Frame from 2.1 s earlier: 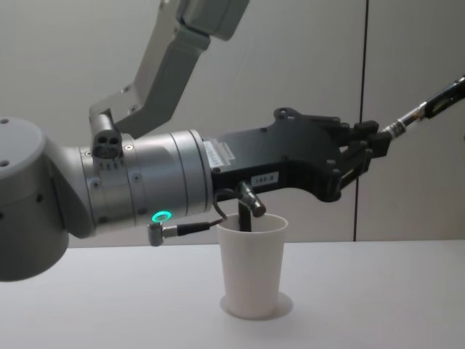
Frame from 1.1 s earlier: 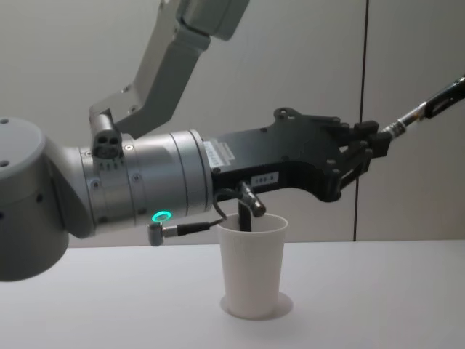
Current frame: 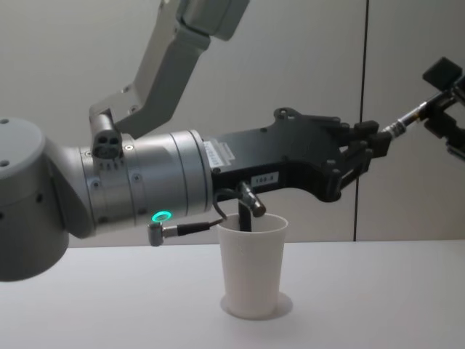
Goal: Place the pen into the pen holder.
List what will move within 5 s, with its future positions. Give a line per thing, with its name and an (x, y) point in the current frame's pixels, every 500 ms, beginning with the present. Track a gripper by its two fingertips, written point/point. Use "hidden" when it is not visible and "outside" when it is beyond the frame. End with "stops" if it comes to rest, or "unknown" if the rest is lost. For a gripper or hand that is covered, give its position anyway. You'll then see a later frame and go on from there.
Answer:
left gripper: (376, 130)/(388, 142) (376, 130)/(388, 142) (376, 130)/(388, 142) (376, 130)/(388, 142) (376, 130)/(388, 142) (376, 130)/(389, 143) (375, 128)/(393, 145) (371, 124)/(401, 150) (360, 114)/(416, 163) stops
right gripper: (433, 69)/(430, 121) (444, 62)/(437, 111) (458, 60)/(455, 110) (451, 64)/(449, 108) (443, 69)/(444, 105) (439, 73)/(440, 102) (440, 76)/(441, 98) (440, 79)/(441, 95) (438, 79)/(440, 95) (445, 72)/(445, 89) (441, 71)/(441, 88)

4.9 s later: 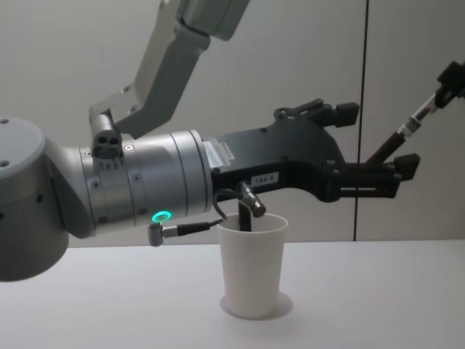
black and silver pen: (418, 117) (405, 111) (374, 120) (343, 130) (315, 138) (291, 151) (274, 169) (259, 251) stops
right gripper: (445, 71)/(445, 88) (425, 72)/(426, 86) (389, 82)/(393, 92) (355, 97)/(360, 104) (326, 106)/(331, 112) (302, 118)/(307, 124) (284, 134)/(290, 139) (278, 131)/(292, 149) (283, 129)/(299, 146) (306, 123)/(308, 139) (330, 119)/(320, 129)

